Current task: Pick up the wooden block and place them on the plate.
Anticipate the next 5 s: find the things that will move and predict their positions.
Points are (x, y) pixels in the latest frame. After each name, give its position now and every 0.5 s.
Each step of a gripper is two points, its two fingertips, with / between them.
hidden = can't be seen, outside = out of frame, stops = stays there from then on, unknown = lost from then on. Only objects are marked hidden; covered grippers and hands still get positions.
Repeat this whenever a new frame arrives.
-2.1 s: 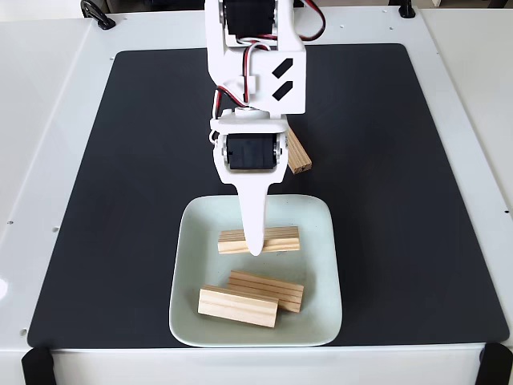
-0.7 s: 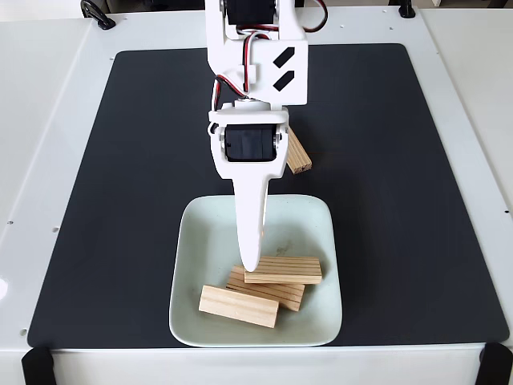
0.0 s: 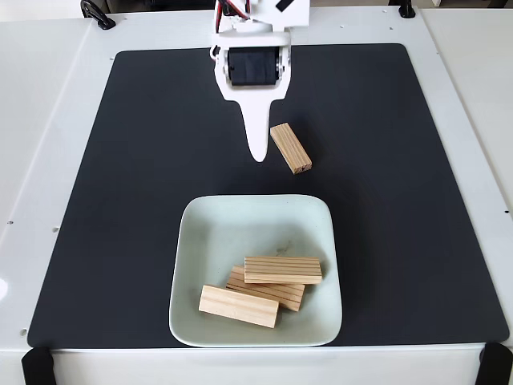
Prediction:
wooden block: (291, 148) (291, 148) (291, 148) (291, 148) (291, 148) (291, 148) (291, 148) (291, 148) (293, 138) (297, 113) (290, 104)
gripper: (259, 160)/(259, 160) (277, 102)/(277, 102) (289, 110)/(289, 110) (292, 111)/(292, 111) (290, 108)/(264, 122) (290, 118)/(237, 142) (315, 136)/(261, 159) (314, 146)/(269, 166) (308, 149)/(297, 154) (312, 132)/(302, 137) (294, 88)/(289, 93)

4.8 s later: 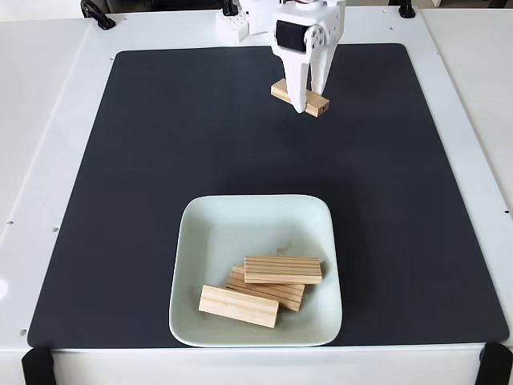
wooden block: (300, 98) (275, 114) (254, 141) (246, 201) (236, 213) (236, 216) (243, 228) (247, 247) stops
gripper: (311, 101)/(303, 107) (275, 80)/(275, 81) (267, 144)/(271, 151) (254, 203)/(257, 212) (248, 213)/(249, 223) (255, 216)/(255, 226) (256, 216)/(255, 226) (250, 209)/(243, 273) (265, 172)/(265, 174) (290, 45)/(290, 45) outside

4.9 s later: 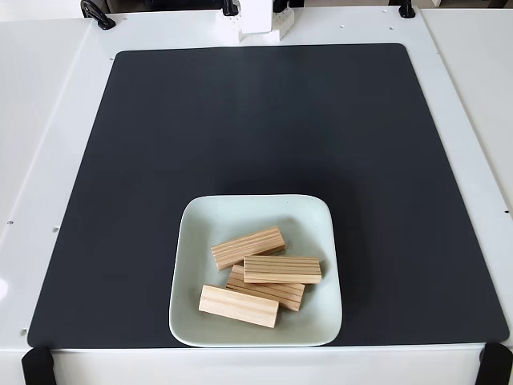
gripper: outside outside (266, 69)/(266, 69) (264, 90)/(264, 90) stops

